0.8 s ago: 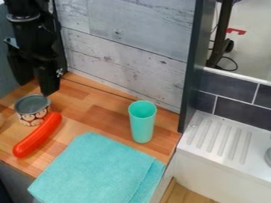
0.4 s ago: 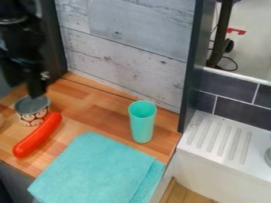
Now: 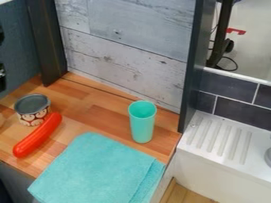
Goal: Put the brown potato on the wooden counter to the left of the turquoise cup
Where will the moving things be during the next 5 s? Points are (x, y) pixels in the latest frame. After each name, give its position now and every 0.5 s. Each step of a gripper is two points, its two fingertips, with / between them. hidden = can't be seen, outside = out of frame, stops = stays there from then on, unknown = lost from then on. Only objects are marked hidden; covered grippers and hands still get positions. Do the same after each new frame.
brown potato: (1, 120) (1, 120) (1, 120) (1, 120) (1, 120) (14, 109) (35, 90) (57, 79) (85, 99) (101, 110) (109, 114)
black robot gripper: outside outside outside outside outside outside outside (42, 83)/(57, 89) (70, 103)/(84, 110) (86, 113)/(100, 120) (94, 115)/(107, 122)

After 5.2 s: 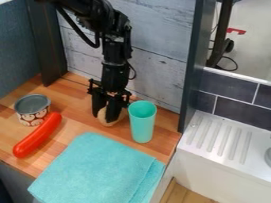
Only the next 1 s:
black robot gripper: (97, 117)/(110, 122) (76, 103)/(95, 109) (56, 90)/(80, 95)

